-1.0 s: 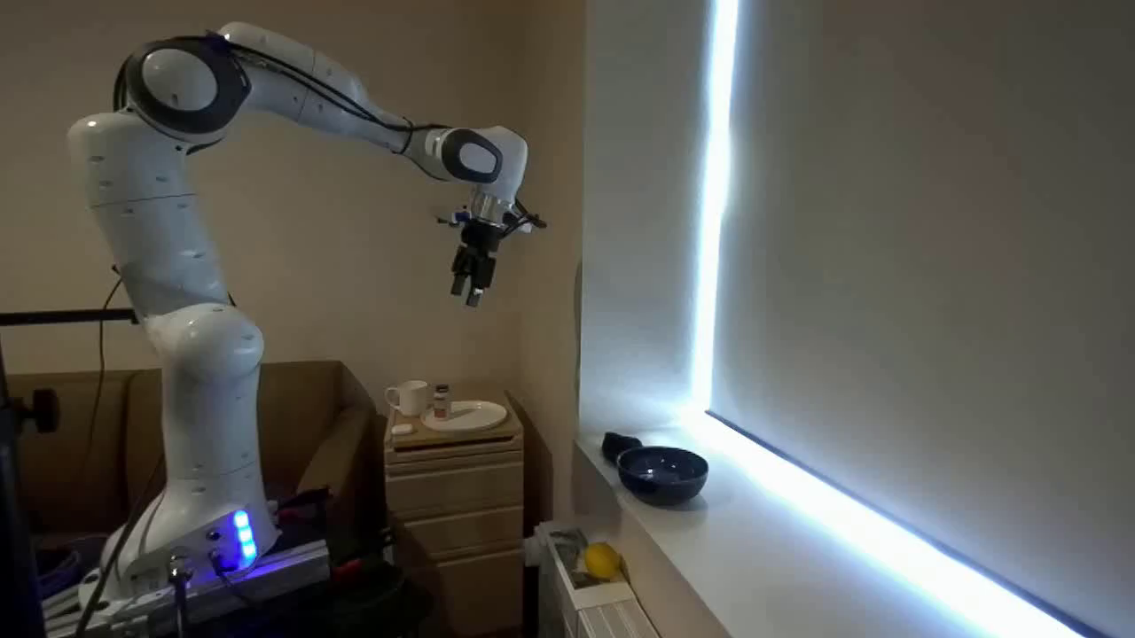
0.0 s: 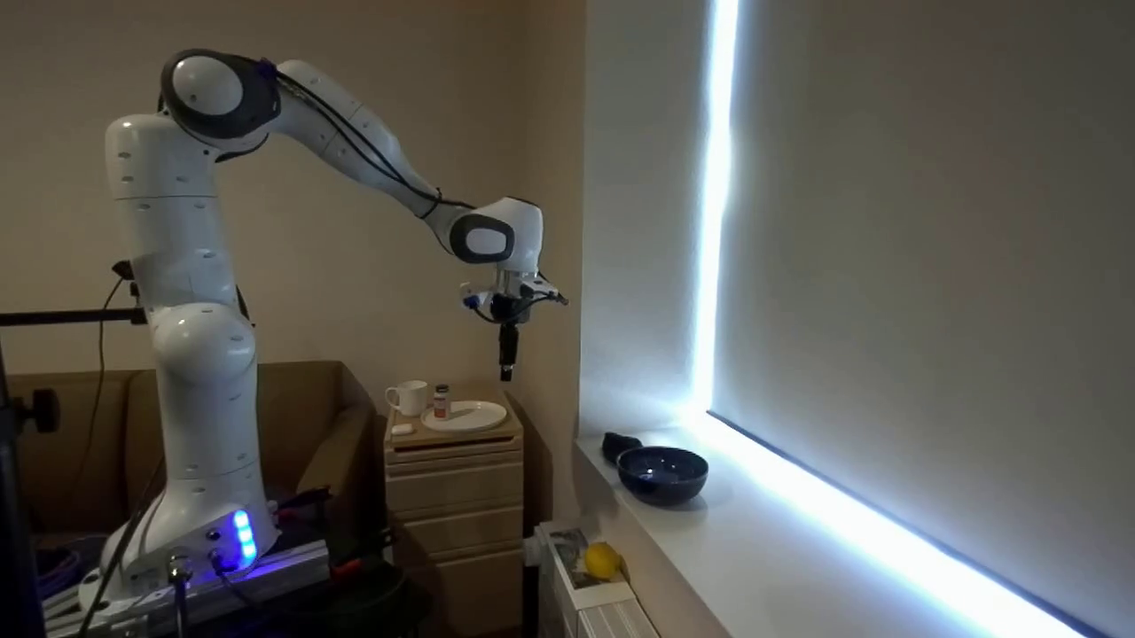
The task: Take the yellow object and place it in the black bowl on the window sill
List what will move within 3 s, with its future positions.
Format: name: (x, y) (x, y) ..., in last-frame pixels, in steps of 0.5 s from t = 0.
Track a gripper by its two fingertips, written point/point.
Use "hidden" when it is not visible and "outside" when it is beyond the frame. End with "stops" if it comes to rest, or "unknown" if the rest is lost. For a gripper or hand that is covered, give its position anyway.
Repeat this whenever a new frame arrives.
gripper: (507, 380)/(504, 366) (520, 393)/(519, 378) (549, 466)/(552, 449) (549, 480)/(554, 463) (555, 502)/(563, 483) (569, 535)/(583, 515) (572, 540)/(588, 519)

